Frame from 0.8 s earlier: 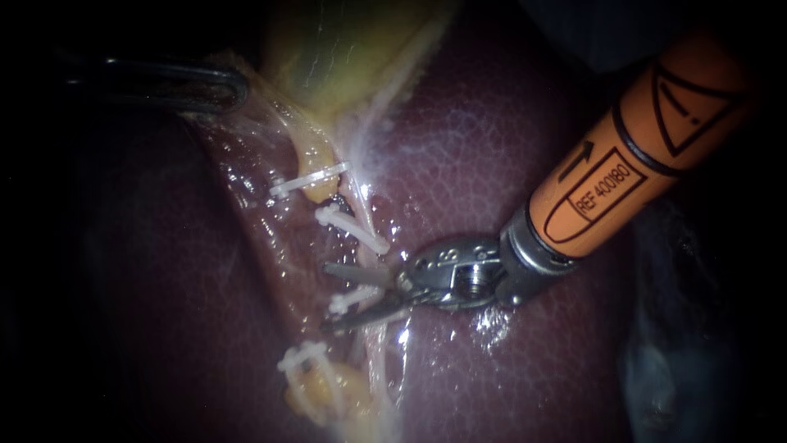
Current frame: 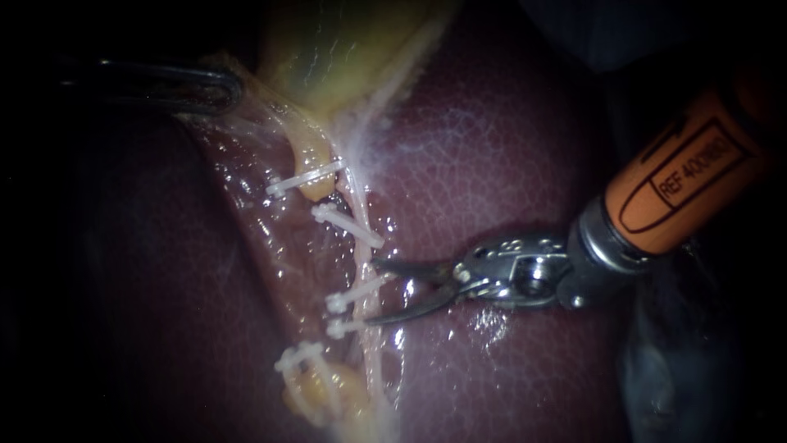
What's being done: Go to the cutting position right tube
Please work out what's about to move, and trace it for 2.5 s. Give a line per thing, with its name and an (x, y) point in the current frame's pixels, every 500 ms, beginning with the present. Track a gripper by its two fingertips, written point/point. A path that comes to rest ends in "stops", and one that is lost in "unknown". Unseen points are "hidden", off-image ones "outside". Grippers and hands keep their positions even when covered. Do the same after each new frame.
pale tube with white clips: (365, 281) (364, 281) (356, 281) (343, 280) stops
right gripper: (371, 262)/(360, 322) (365, 285)/(356, 311) (350, 301)/(344, 306) (318, 294)/(319, 305) (280, 252)/(299, 289) (269, 247)/(293, 285)

